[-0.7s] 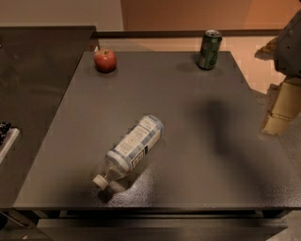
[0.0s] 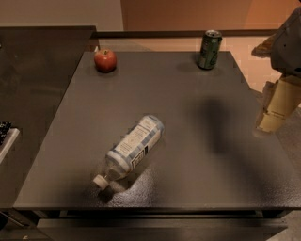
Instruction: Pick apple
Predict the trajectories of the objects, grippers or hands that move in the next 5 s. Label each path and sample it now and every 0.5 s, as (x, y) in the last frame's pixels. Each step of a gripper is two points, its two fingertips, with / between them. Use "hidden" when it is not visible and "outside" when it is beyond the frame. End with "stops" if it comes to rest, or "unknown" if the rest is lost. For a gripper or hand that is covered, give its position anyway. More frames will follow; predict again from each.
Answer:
robot gripper: (258, 133)/(254, 53) (231, 119)/(233, 45) (204, 105)/(213, 38) (176, 95)/(191, 36) (151, 88)/(173, 36) (132, 83)/(157, 37) (114, 76)/(143, 37) (106, 74)/(135, 39) (103, 73)/(131, 42) (99, 73)/(127, 44) (96, 72)/(122, 45)

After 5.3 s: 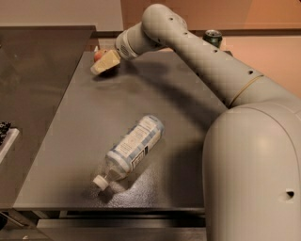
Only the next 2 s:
red apple: (105, 61) (106, 61) (107, 60) (111, 50) (116, 32)
robot gripper: (94, 71)/(119, 45) (96, 70)/(113, 48) (100, 68)/(105, 51) (105, 60)/(109, 42) (111, 45)/(116, 24)

